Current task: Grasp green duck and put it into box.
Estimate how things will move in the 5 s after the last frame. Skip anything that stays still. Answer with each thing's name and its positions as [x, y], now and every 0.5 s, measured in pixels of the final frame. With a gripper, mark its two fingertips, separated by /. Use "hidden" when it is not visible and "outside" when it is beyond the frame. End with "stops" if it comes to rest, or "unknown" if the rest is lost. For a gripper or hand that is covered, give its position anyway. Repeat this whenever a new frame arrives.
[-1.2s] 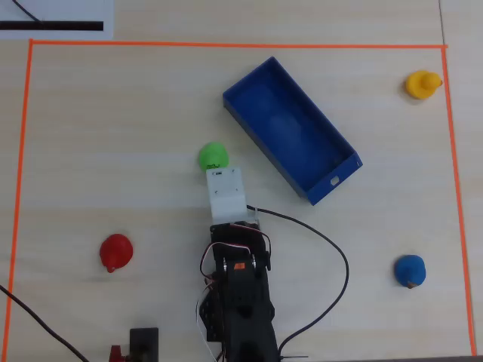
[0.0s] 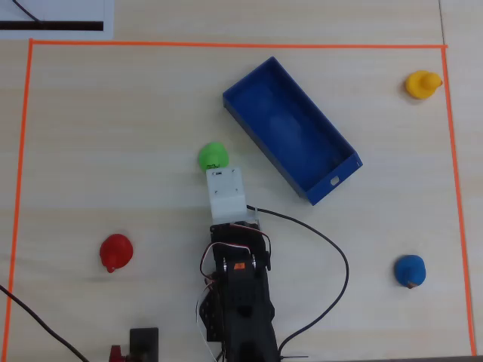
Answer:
gripper: [233, 227]/[233, 227] [233, 227]/[233, 227] [233, 227]/[233, 227] [233, 227]/[233, 227] [233, 227]/[231, 227] [234, 226]/[234, 226] [231, 202]/[223, 203] [221, 166]/[190, 175] [222, 149]/[190, 158] [227, 148]/[195, 156] [227, 152]/[196, 159]

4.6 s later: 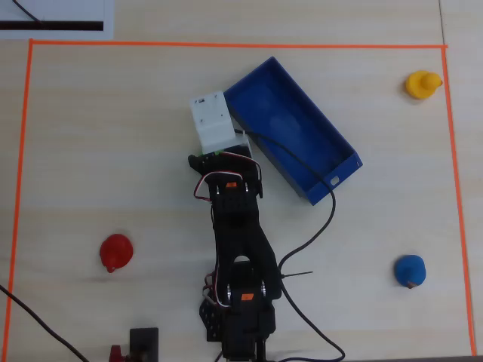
green rubber duck: [214, 157] [218, 156] [222, 155] [225, 154] [285, 103] [285, 115] stops
gripper: [227, 146]/[195, 154] [227, 155]/[196, 162] [226, 154]/[201, 161] [235, 132]/[229, 133] [278, 95]/[271, 94] [291, 109]/[285, 108] [286, 121]/[279, 120] [296, 114]/[272, 110] [297, 116]/[264, 110] [289, 113]/[263, 107] [242, 203]/[242, 203]

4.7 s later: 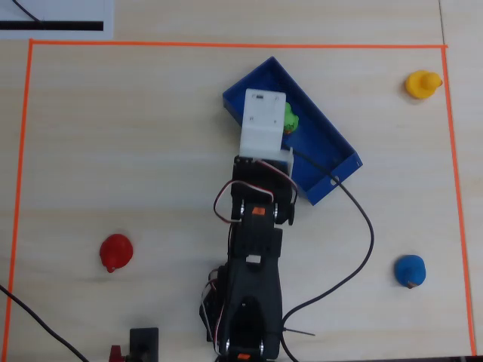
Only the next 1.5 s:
gripper: [261, 155]/[257, 155] [238, 213]/[238, 213] [235, 225]/[235, 225] [235, 225]/[230, 226]

